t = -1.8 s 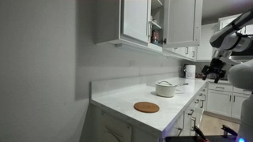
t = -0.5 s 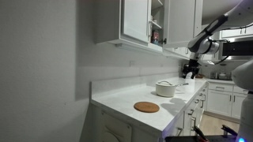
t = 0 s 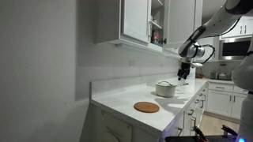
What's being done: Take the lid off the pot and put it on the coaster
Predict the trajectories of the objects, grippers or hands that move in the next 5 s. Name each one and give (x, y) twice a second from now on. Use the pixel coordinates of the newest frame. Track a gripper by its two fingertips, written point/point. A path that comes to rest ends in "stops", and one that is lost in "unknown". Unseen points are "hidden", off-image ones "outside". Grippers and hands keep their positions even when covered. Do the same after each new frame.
gripper: (185, 79)/(180, 80) (179, 79)/(176, 80) (175, 79)/(172, 80) (170, 80)/(168, 82) (169, 82)/(167, 84) (168, 84)/(168, 85) (168, 84)/(167, 84) (167, 84)/(167, 84) (165, 83)/(165, 83) stops

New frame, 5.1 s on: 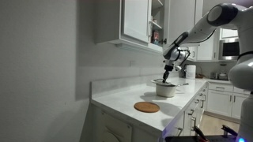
cream pot lid with metal handle: (163, 82) (162, 84) (160, 86) (157, 89) (155, 92) (154, 96) (153, 99) (151, 101) (150, 103) (150, 107) (151, 107)
gripper: (164, 82)/(164, 82) (164, 83)/(163, 83) (164, 87)/(163, 88) (162, 89)/(161, 90) (159, 91)/(158, 92) (158, 96)/(158, 96) (157, 99)/(156, 100) (155, 100)/(154, 101) (154, 101)/(153, 102) (153, 100)/(152, 102) (153, 97)/(151, 100)

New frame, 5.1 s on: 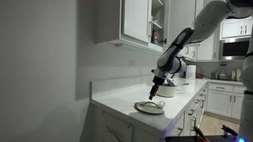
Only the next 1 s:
gripper: (153, 96)/(150, 99) (158, 91)/(154, 94) (162, 86)/(158, 89)

